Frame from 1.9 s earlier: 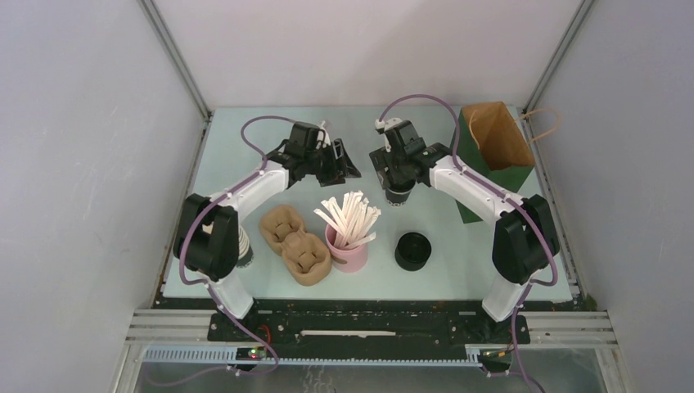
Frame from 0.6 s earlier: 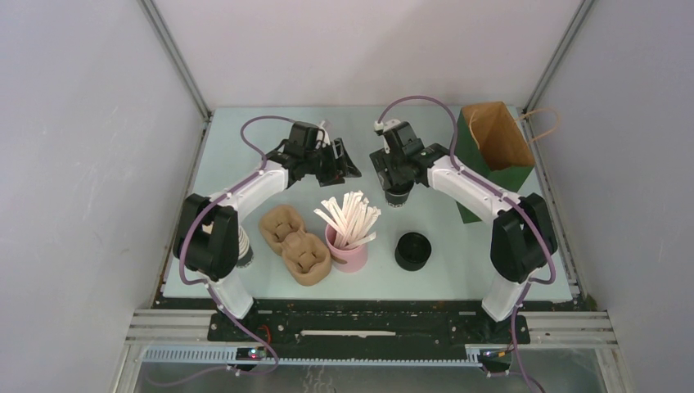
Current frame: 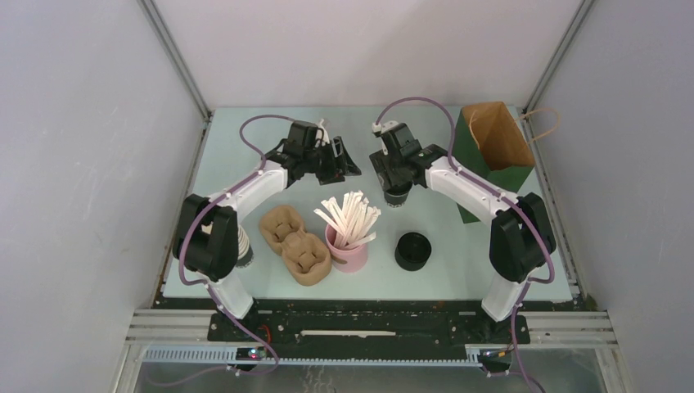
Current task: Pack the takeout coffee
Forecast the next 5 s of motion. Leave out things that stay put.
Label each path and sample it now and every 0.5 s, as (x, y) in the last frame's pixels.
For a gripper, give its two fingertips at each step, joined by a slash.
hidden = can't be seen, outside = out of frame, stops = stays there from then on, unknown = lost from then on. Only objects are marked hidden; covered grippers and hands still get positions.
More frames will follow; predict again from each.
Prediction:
robot's left gripper: (344, 179)/(359, 173) (345, 183)/(359, 177) (350, 192)/(363, 186) (362, 198)/(374, 192) (363, 201)/(376, 195) (365, 198)/(378, 192) (364, 201)/(377, 195) (364, 200)/(379, 193) stops

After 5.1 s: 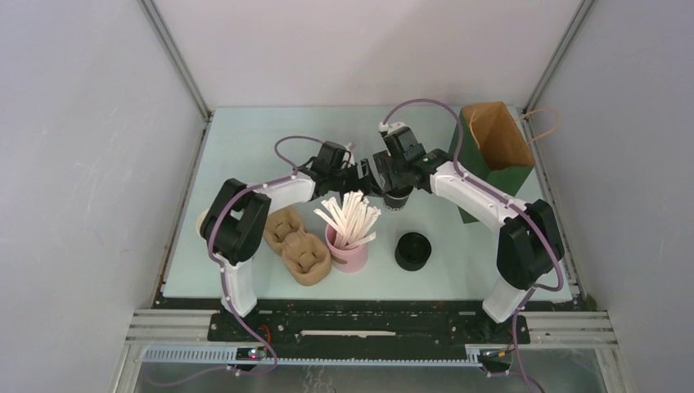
robot's left gripper: (366, 202)/(384, 195) (366, 202)/(383, 196) (356, 201)/(374, 194) stops

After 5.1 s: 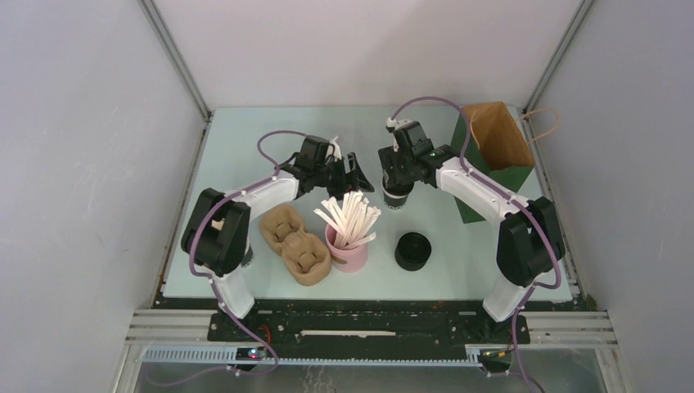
robot's left gripper: (356, 197)/(372, 190) (367, 198)/(380, 193) (370, 196)/(384, 189) (372, 194)/(386, 187) (374, 196)/(388, 189) (369, 192)/(383, 183) (364, 188)/(377, 178) (370, 187)/(377, 182) (380, 198)/(385, 194) stops

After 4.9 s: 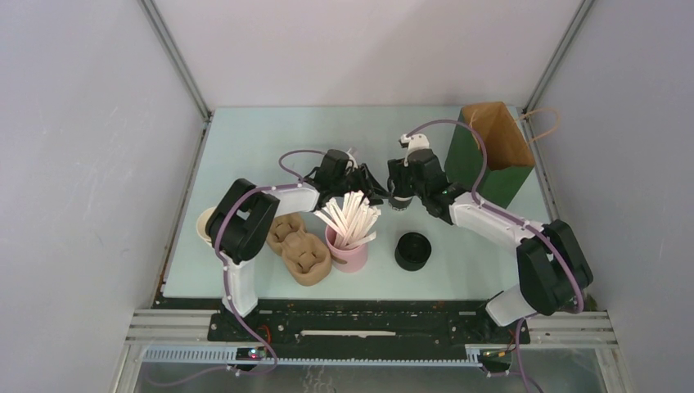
robot's left gripper: (383, 201)/(390, 196) (395, 205)/(403, 198) (393, 205)/(400, 199) (393, 203)/(400, 196) (383, 203)/(391, 196) (375, 199)/(385, 190) (378, 189)/(390, 180) (378, 188)/(390, 179) (378, 188)/(391, 179) (378, 188)/(391, 179) (370, 192)/(384, 183)

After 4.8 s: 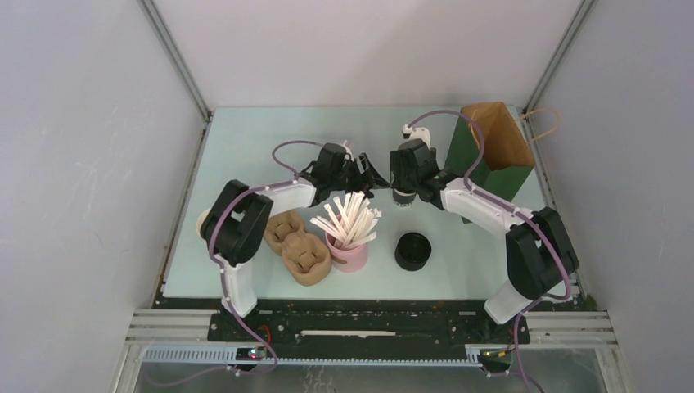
robot's left gripper: (374, 195)/(388, 185) (370, 187)/(382, 179) (379, 189)/(390, 179) (385, 175)/(398, 164) (389, 183)/(400, 176) (387, 185)/(397, 180) (387, 185)/(397, 180) (386, 185)/(396, 179) (391, 188)/(402, 183) stops
robot's right gripper: (397, 180)/(419, 178) (394, 183)/(415, 177) (393, 183)/(414, 177) (391, 185)/(411, 178) (389, 186)/(410, 179) (386, 192)/(411, 185) (401, 201)/(428, 198) (402, 205)/(420, 206) (403, 202)/(424, 207) (406, 196)/(424, 199) (406, 191)/(425, 195)

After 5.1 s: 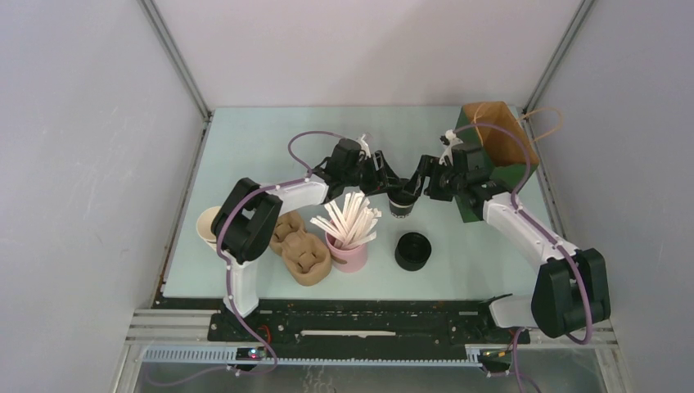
black coffee cup with lid: (401, 198) (401, 198) (399, 195) (398, 192) (398, 189) (396, 187) (387, 185) (381, 183) stops
green paper bag: (492, 157) (493, 156) (489, 155) (485, 155) (484, 155) (484, 155) (481, 155) (475, 154) stops
robot's left gripper: (390, 190)/(403, 184) (390, 189)/(402, 184) (387, 190)/(399, 185) (384, 189)/(396, 184) (379, 188)/(396, 180) (383, 181)/(395, 175) (373, 192)/(384, 186) (372, 191)/(388, 184) (354, 173)/(372, 165) (365, 180)/(378, 174) (365, 180)/(378, 175)
robot's right gripper: (406, 188)/(425, 191) (405, 192)/(420, 196) (404, 189)/(415, 192) (400, 184)/(414, 185) (403, 182)/(417, 183) (401, 181)/(413, 181) (387, 179)/(398, 179) (383, 174)/(394, 174) (384, 174)/(396, 174) (383, 177)/(398, 177) (385, 181)/(404, 182)

